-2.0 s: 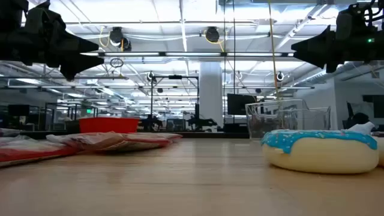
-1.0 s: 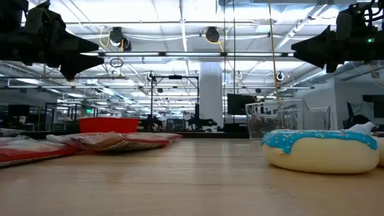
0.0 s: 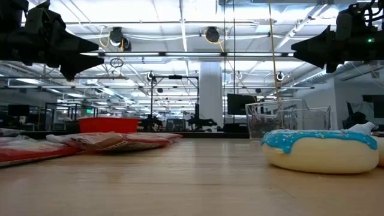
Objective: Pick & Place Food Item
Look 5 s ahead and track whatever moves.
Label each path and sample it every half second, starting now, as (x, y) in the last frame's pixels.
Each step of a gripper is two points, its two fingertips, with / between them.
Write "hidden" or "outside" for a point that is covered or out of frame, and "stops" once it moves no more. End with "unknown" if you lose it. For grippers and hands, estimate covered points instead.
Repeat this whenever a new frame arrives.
red microwave popcorn packet: (112, 142) (112, 142) (112, 142) (112, 142) (112, 142) (112, 142) (129, 143) (142, 124) (144, 103) (143, 84) (143, 64)
robot's left gripper: (104, 61)/(99, 47) (104, 61)/(99, 47) (104, 59)/(99, 47) (104, 45)/(98, 29) (103, 78)/(99, 62) (111, 119)/(102, 114) (120, 149)/(117, 150) (127, 128)/(127, 128) (167, 56)/(166, 56) (152, 71)/(152, 71) (140, 55)/(140, 55)

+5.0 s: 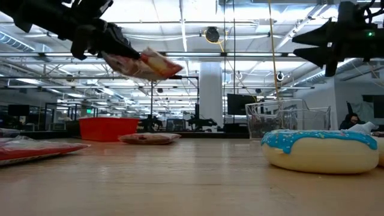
red microwave popcorn packet: (143, 64) (152, 59) (173, 56) (185, 52) (185, 53) (185, 53) (193, 39) (236, 57) (277, 83) (280, 107) (278, 108)
robot's left gripper: (140, 55)/(140, 55) (148, 50)/(148, 50) (169, 45)/(169, 45) (178, 42)/(178, 42) (178, 42)/(178, 42) (178, 45)/(178, 46) (181, 25)/(183, 24) (176, 24)/(180, 22) (174, 29)/(172, 20) (174, 46)/(174, 38) (175, 46)/(174, 38)
robot's right gripper: (293, 48)/(293, 56) (288, 36)/(288, 47) (238, 37)/(240, 49) (213, 27)/(208, 51) (216, 39)/(212, 54) (213, 46)/(213, 47) (217, 35)/(217, 35) (255, 28)/(255, 28) (286, 59)/(286, 59) (281, 79)/(281, 79) (280, 80)/(280, 80)

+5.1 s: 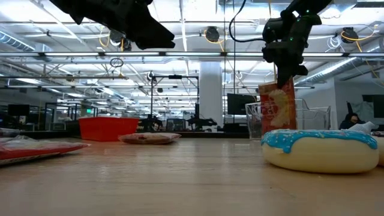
red microwave popcorn packet: (278, 108) (275, 108) (282, 116) (288, 124) (287, 128) (287, 133) stops
red microwave popcorn packet: (150, 139) (150, 139) (150, 139) (150, 139) (150, 139) (150, 139) (150, 139) (150, 139) (150, 139) (155, 135) (168, 128)
robot's left gripper: (175, 46)/(174, 38) (174, 46)/(173, 38) (174, 47)/(173, 39) (174, 47)/(173, 39) (174, 48)/(173, 38) (177, 39)/(178, 27) (143, 87)/(139, 86) (135, 129)/(126, 139) (141, 136)/(135, 146) (138, 142)/(137, 143) (162, 119)/(162, 119)
robot's right gripper: (280, 80)/(280, 80) (277, 79)/(277, 79) (287, 91)/(289, 91) (294, 87)/(297, 84) (252, 62)/(254, 67) outside/(225, 10) (233, 16)/(224, 25) (233, 21)/(225, 28) (232, 26)/(224, 33) (230, 28)/(223, 35) (222, 54)/(224, 59)

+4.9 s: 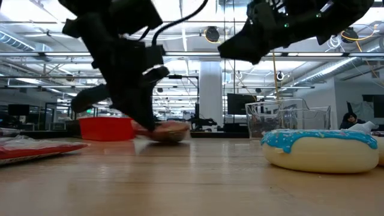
red microwave popcorn packet: (161, 131) (198, 114) (202, 105) (194, 107) (196, 107) (199, 105) (192, 62) (192, 2) hidden hidden hidden
robot's left gripper: (155, 127)/(155, 127) (176, 91)/(176, 91) (188, 74)/(188, 74) (185, 78)/(185, 78) (185, 78)/(185, 78) (188, 77)/(188, 77) (189, 21)/(189, 21) outside outside outside outside
robot's right gripper: (221, 48)/(222, 53) (226, 55)/(225, 59) (220, 81)/(220, 79) (216, 72)/(221, 70) (209, 65)/(214, 66) (210, 63)/(211, 75) (212, 68)/(215, 82) (221, 17)/(215, 40) outside/(213, 9) outside outside

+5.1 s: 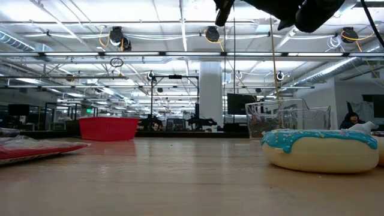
red microwave popcorn packet: hidden hidden hidden (187, 8) (218, 39) (249, 70) (281, 101) (281, 103) (281, 104) (282, 107) (283, 109)
robot's left gripper: outside outside outside outside/(154, 2) (148, 27)/(155, 32) (157, 38)/(163, 40) stops
robot's right gripper: outside outside outside (200, 21)/(200, 22) (258, 51)/(259, 51) (289, 72)/(289, 72) (294, 88)/(295, 88) (293, 91)/(296, 90) (285, 89)/(291, 88) (266, 90)/(272, 88) (264, 94)/(270, 93)

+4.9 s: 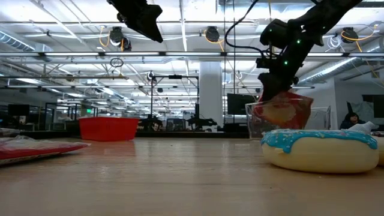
red microwave popcorn packet: (283, 109) (283, 108) (279, 97) (272, 93) (275, 106) (284, 110) (290, 130) (288, 130) stops
robot's left gripper: (156, 40)/(162, 42) (156, 40)/(162, 41) (156, 40)/(162, 41) (156, 40)/(162, 41) (156, 40)/(162, 42) (156, 40)/(162, 42) (156, 40)/(162, 42) (155, 42)/(161, 44) (157, 52)/(161, 50) (116, 69)/(113, 57) (35, 111)/(18, 107)
robot's right gripper: (264, 95)/(270, 93) (268, 84)/(270, 84) (271, 71)/(271, 71) (277, 66)/(277, 66) (283, 77)/(283, 77) (288, 77)/(291, 77) (292, 74)/(300, 69) (273, 51)/(278, 51) (259, 43)/(259, 46) (254, 46)/(252, 49) (254, 48)/(252, 50)

